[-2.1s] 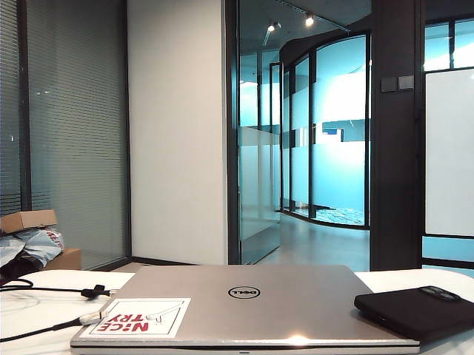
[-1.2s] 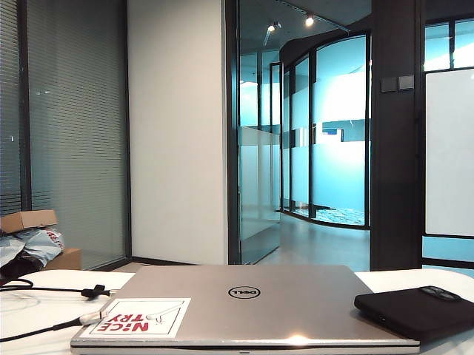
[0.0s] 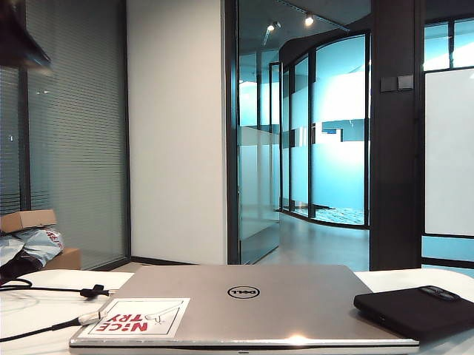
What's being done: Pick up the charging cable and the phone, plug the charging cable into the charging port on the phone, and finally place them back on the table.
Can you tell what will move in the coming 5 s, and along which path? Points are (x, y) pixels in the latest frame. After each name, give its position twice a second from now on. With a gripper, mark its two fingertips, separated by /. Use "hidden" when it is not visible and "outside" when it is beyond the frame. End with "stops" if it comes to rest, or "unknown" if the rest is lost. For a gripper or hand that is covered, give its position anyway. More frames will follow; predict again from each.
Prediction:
robot's left gripper: (48, 66)/(52, 65) (86, 144)/(89, 144) (63, 203)/(76, 231) (63, 260)/(61, 305) (72, 281)/(70, 331) (71, 307)/outside (72, 309)/outside (69, 305)/outside (74, 291)/(72, 341) (69, 290)/(69, 338) (61, 297)/(59, 351)

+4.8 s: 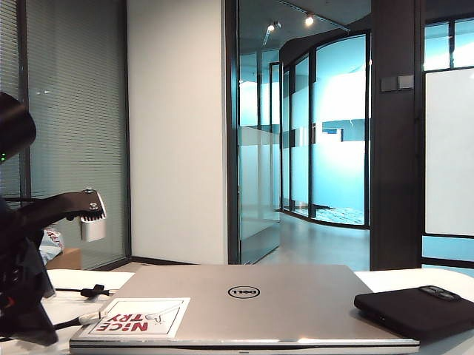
black charging cable with silver plug: (59, 326) (59, 326) (59, 326) (59, 325) (58, 322) (57, 320) (57, 321) (52, 326) (51, 284) (52, 222) (76, 200)
robot's left gripper: (53, 298)/(53, 347) (60, 297)/(58, 351) (58, 304)/outside (57, 307)/outside (75, 280)/(78, 331) (70, 289)/(71, 343) (74, 299)/(75, 352) (67, 335)/(67, 338) (62, 324)/(62, 328) (79, 216)/(83, 217) (132, 160)/(137, 158)
robot's right gripper: outside outside outside outside outside outside outside outside outside outside (400, 12)/(400, 12)

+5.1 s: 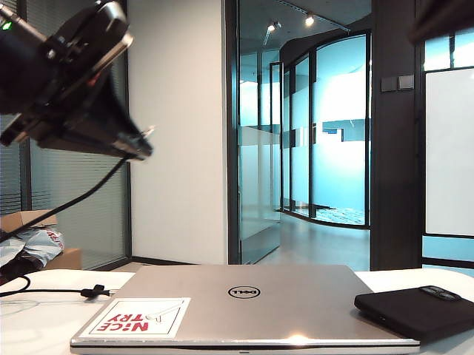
black charging cable with silver plug: (84, 196) (105, 199) stops
black phone: (421, 311) (421, 311) (421, 311) (421, 311) (421, 311) (421, 311) (419, 310) (410, 303) (395, 290) (408, 272) (450, 267)
robot's left gripper: (148, 156)/(153, 153) (186, 147)/(191, 143) (188, 143)/(193, 139) stops
robot's right gripper: (414, 40)/(415, 40) (466, 117)/(467, 118) outside outside (453, 254)/outside (440, 284)/outside (422, 278)/(470, 346) (418, 276)/(464, 341) (435, 294)/(439, 300) (436, 265)/(440, 270) outside

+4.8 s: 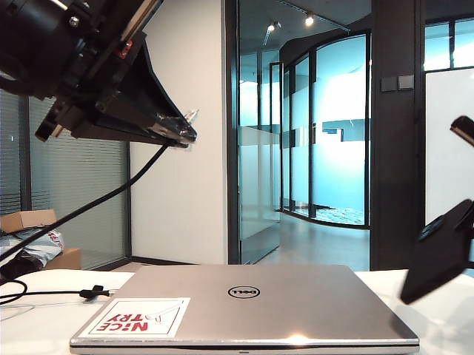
black charging cable with silver plug: (107, 197) (107, 197) (107, 198) (107, 208) (116, 224) (130, 241) (137, 250) stops
black phone: (438, 251) (465, 286) (468, 316) (433, 274) (341, 185) (295, 152) (271, 131) (271, 129) (267, 133) stops
robot's left gripper: (189, 142)/(194, 138) (189, 142)/(194, 138) (189, 142)/(194, 138) (188, 143)/(193, 139) (212, 168)/(218, 162) (240, 197)/(248, 188) (257, 177)/(264, 168) stops
robot's right gripper: (464, 231)/(470, 235) outside outside outside (327, 187)/(331, 190) (283, 132)/(285, 136) (264, 133)/(266, 137) (262, 137)/(264, 142) (251, 140)/(253, 145) stops

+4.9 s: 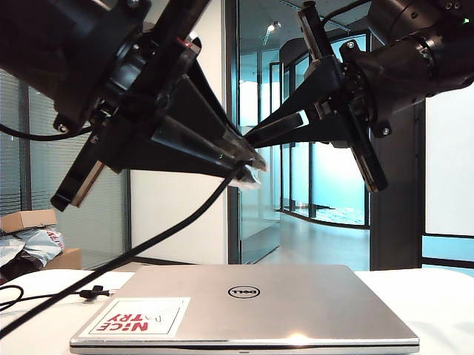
black charging cable with silver plug: (137, 250) (137, 250) (137, 250) (137, 249) (137, 248) (136, 246) (132, 245) (67, 289) (16, 325) stops
black phone: (267, 132) (269, 135) (270, 139) (270, 139) (269, 139) (269, 140) (272, 146) (370, 199) (451, 258) (446, 301) (438, 310)
robot's left gripper: (257, 176)/(264, 168) (257, 176)/(264, 168) (258, 177)/(265, 169) (258, 176)/(265, 168) (259, 174)/(266, 165) (260, 169)/(266, 160) (246, 172)/(266, 147) (260, 70)/(263, 66) (166, 85)/(170, 82) (158, 87)/(162, 85) (157, 89)/(161, 87)
robot's right gripper: (249, 138)/(252, 143) (251, 141)/(253, 146) (251, 142)/(254, 148) (252, 145)/(254, 150) (249, 144)/(251, 150) (249, 143)/(251, 149) (252, 150)/(254, 155) (352, 205)/(356, 208) (459, 257)/(464, 259) (455, 305)/(460, 308) (438, 319)/outside

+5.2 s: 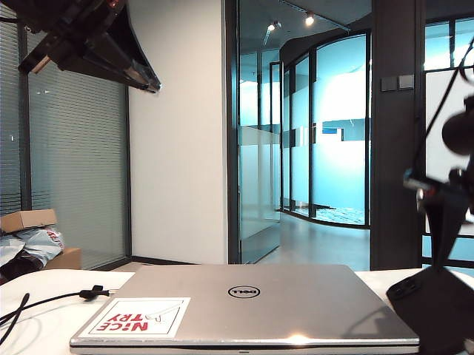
black phone: (437, 312) (437, 325) stops
robot's left gripper: (157, 90)/(160, 87) (139, 71)/(143, 68) (85, 67)/(89, 64) (74, 111)/(77, 109) (78, 58)/(81, 55) outside outside outside outside stops
robot's right gripper: (441, 287)/outside outside outside outside stops

